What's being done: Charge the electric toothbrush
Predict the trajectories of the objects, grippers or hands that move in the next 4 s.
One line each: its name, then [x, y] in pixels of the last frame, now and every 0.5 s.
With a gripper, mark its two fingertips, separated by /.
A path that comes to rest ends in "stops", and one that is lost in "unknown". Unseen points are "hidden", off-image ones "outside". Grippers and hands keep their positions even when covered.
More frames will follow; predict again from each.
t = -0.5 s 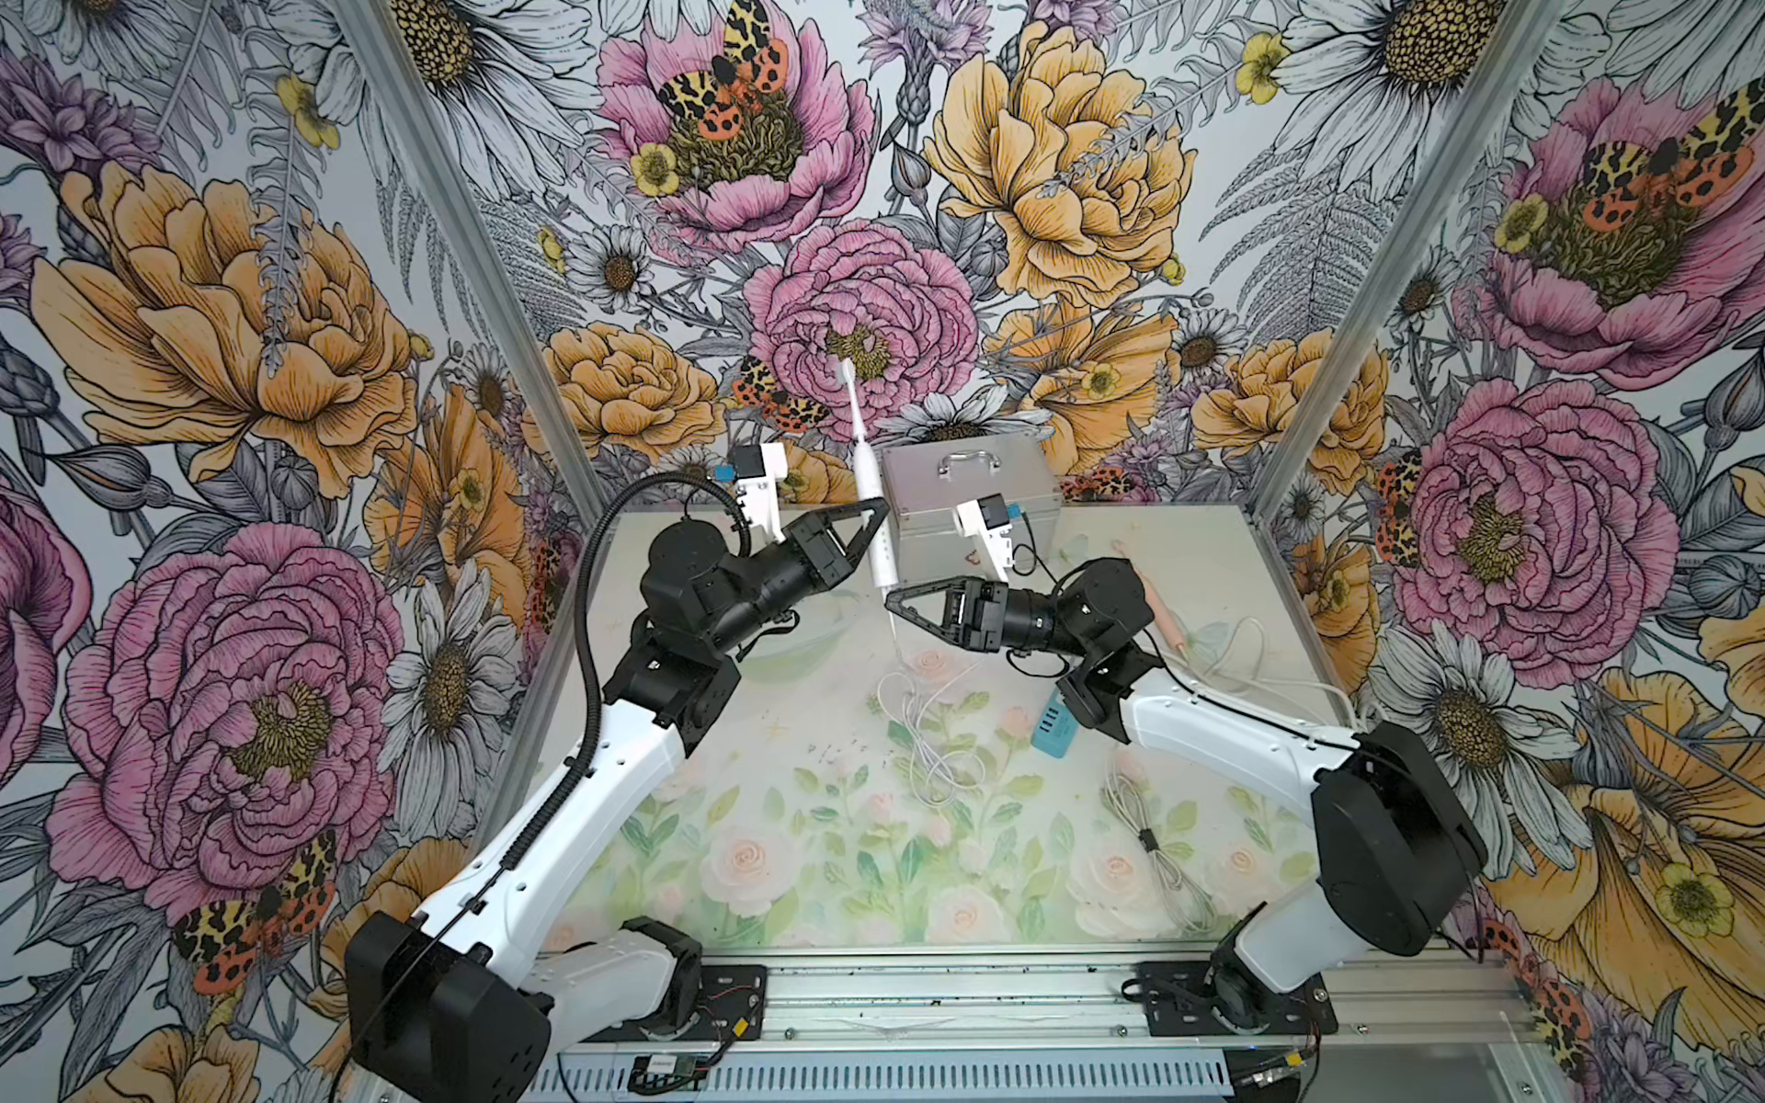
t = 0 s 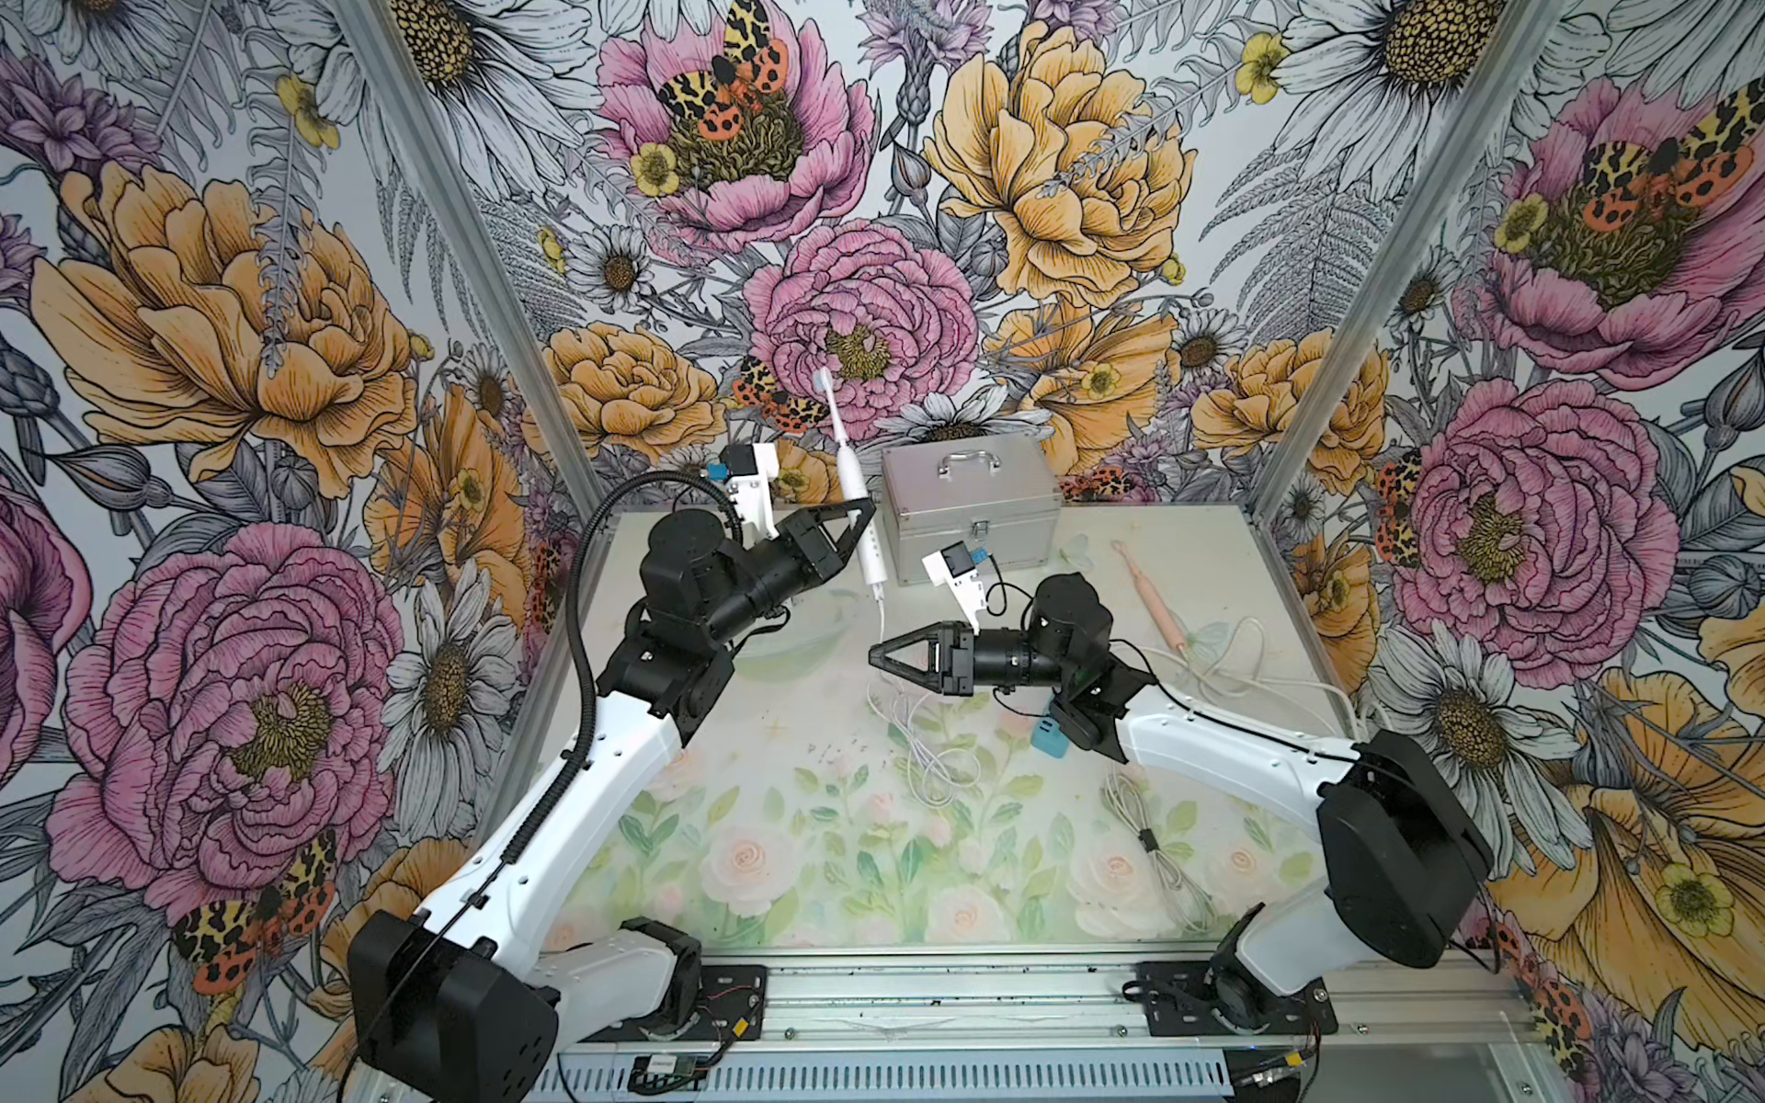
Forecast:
white electric toothbrush: [858, 499] [840, 526] [823, 552] [775, 703] [747, 726] stops
left gripper: [866, 502]/[874, 513] [849, 527]/[857, 538] [831, 553]/[840, 564] [780, 687]/[789, 706] [765, 710]/[778, 727] [739, 689]/[764, 709] [677, 661]/[723, 675] [673, 651]/[723, 652] [679, 643]/[729, 641]
right gripper: [872, 648]/[869, 659] [874, 644]/[871, 655] [877, 640]/[874, 651] [976, 612]/[971, 623] [1000, 604]/[994, 615] [1062, 613]/[1061, 626] [1165, 635]/[1176, 654] [1157, 629]/[1179, 645] [1150, 642]/[1190, 649]

